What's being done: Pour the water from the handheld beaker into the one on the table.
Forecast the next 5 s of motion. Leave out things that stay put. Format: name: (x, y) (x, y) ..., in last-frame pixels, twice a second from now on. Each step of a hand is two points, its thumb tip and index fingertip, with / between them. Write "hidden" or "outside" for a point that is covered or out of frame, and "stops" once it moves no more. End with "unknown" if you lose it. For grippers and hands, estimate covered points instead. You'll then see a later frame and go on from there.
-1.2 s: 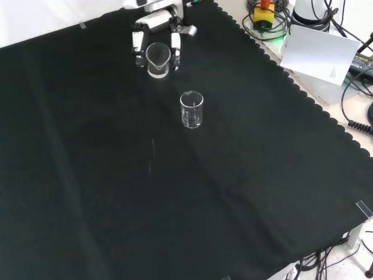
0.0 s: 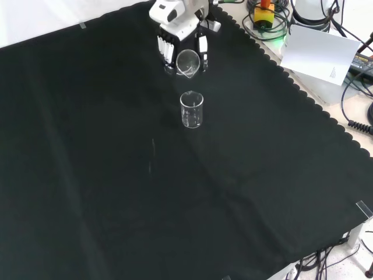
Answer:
clear glass beaker: (183, 64) (184, 64) (184, 63) (187, 65) (187, 70) (184, 70) (185, 71) (186, 72) (187, 73) stops
five-fingered robot hand: (205, 69)/(170, 71) (205, 70)/(170, 71) (206, 70)/(170, 70) (208, 70)/(174, 73) (207, 75)/(173, 81) (203, 75)/(170, 81) (204, 76)/(170, 83) (204, 77)/(171, 85) (205, 77)/(171, 87) stops

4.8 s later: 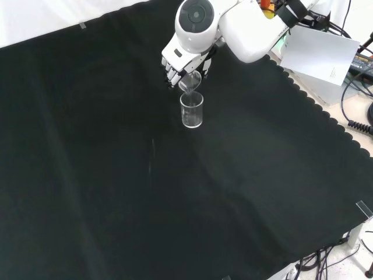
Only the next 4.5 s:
clear glass beaker: (188, 74) (189, 75) (190, 75) (190, 76) (190, 76) (191, 76) (191, 76) (187, 74) (181, 71) (174, 69)
five-fingered robot hand: (205, 78)/(171, 87) (206, 79)/(173, 89) (206, 79)/(174, 89) (206, 79)/(174, 91) (206, 79)/(174, 91) (206, 80)/(175, 92) (207, 80)/(175, 91) (205, 79)/(172, 87) (200, 77)/(167, 80) (196, 75)/(161, 73)

